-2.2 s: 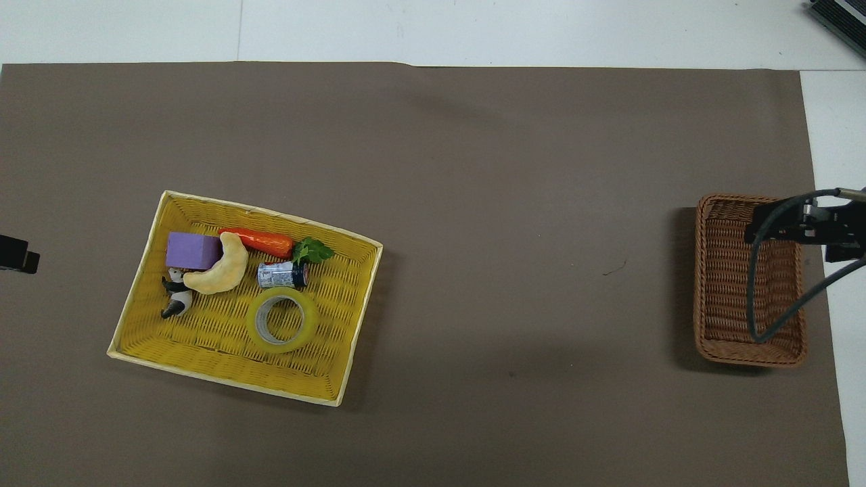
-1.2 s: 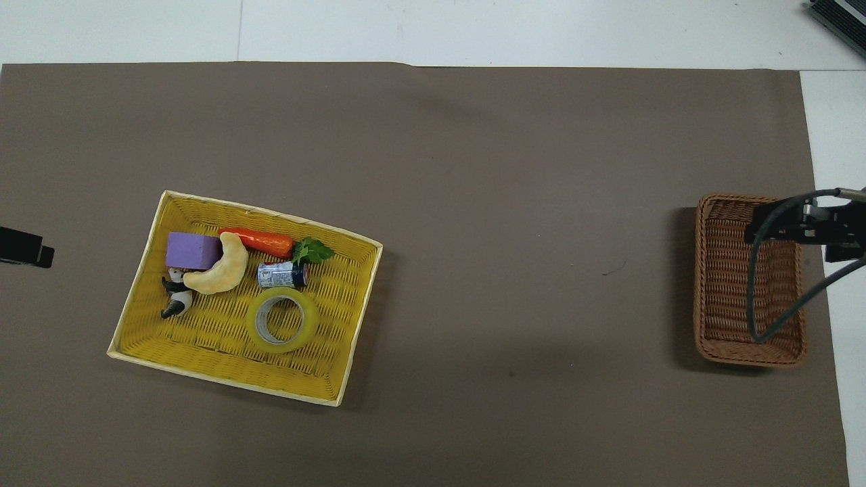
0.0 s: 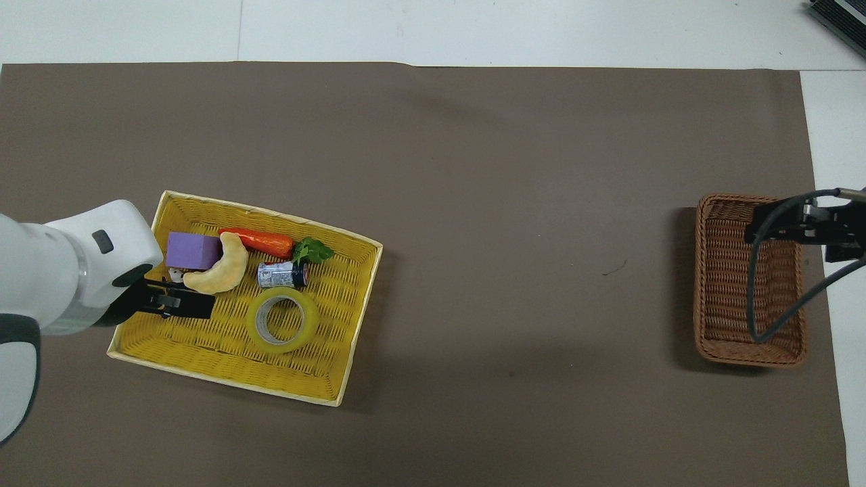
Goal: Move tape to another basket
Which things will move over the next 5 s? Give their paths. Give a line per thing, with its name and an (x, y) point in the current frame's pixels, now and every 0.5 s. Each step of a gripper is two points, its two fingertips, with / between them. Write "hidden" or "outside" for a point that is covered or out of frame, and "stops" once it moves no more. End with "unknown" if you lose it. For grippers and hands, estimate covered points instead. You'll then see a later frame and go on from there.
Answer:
yellow tape roll: (281, 319) (281, 319) (285, 319) (291, 316) (274, 293) (291, 269) (374, 294) (445, 321) (481, 339) (492, 343) (499, 347)
robot's left gripper: (202, 301)/(136, 288) (229, 309)/(169, 305) (275, 313)/(224, 312) (277, 314)/(265, 314) (251, 291)/(239, 292) (267, 270)/(255, 273) (352, 301)/(340, 302) (431, 321)/(418, 321) (456, 335)/(442, 336) (467, 338)/(454, 339) (474, 345)/(461, 345)
robot's right gripper: (838, 253)/(757, 235) (838, 253)/(757, 235) (838, 253)/(757, 235) (838, 253)/(757, 236) (797, 256)/(721, 247) (687, 268)/(619, 269) (594, 283)/(534, 286) (540, 313)/(491, 304) (540, 325)/(495, 310) (549, 337)/(505, 322) (533, 338)/(506, 329)

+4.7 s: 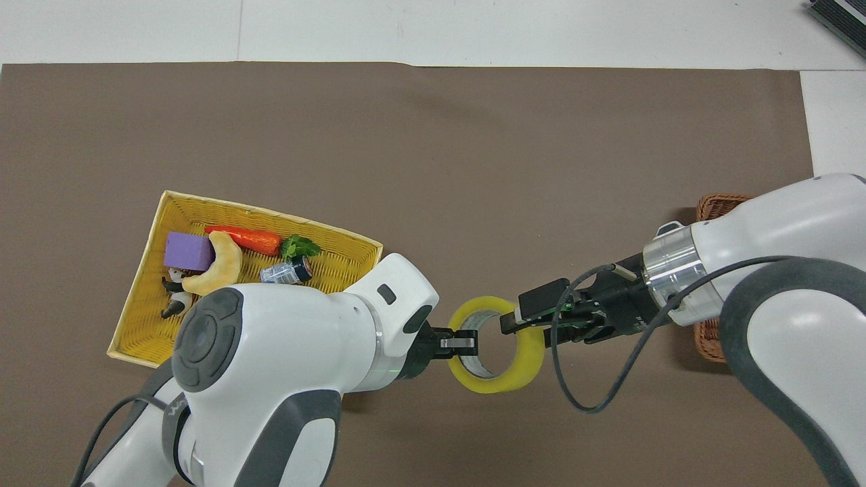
yellow tape roll: (495, 345) (501, 348) (551, 303) (642, 275) (706, 265) (749, 259) (756, 265) (756, 272) (759, 270) hidden (765, 275)
robot's left gripper: (471, 341)/(458, 341) (475, 345)/(462, 345) (481, 323)/(425, 332) (379, 279)/(328, 295) (283, 249)/(225, 259) (159, 238)/(90, 234) (83, 264)/outside (63, 243)/outside stops
robot's right gripper: (545, 338)/(505, 324) (534, 338)/(508, 330) (583, 316)/(557, 307) (688, 279)/(661, 276) (764, 259)/(737, 273) (813, 251)/(789, 274) (809, 262)/(790, 286) (807, 271)/(779, 304) (803, 272)/(757, 302) (752, 264)/(690, 274) (791, 243)/(718, 240)

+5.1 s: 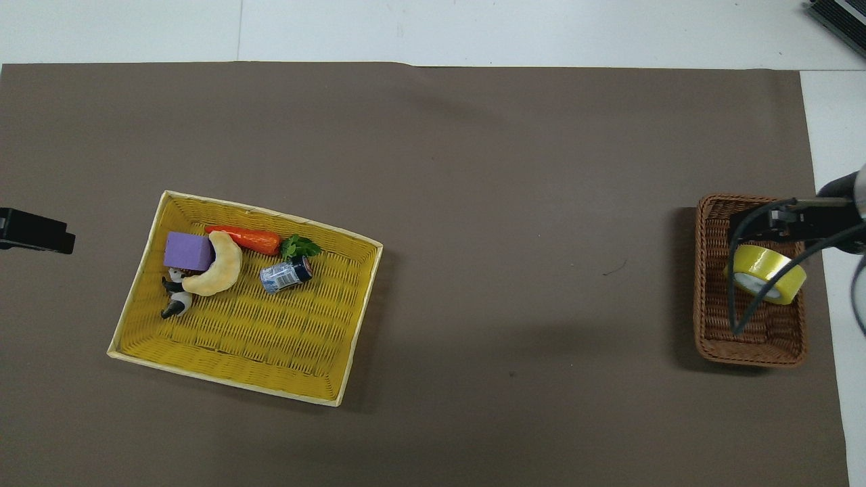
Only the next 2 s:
robot's right gripper: (817, 243)/(741, 238) outside/(810, 258) outside/(822, 261) outside/(809, 255) outside/(808, 257)

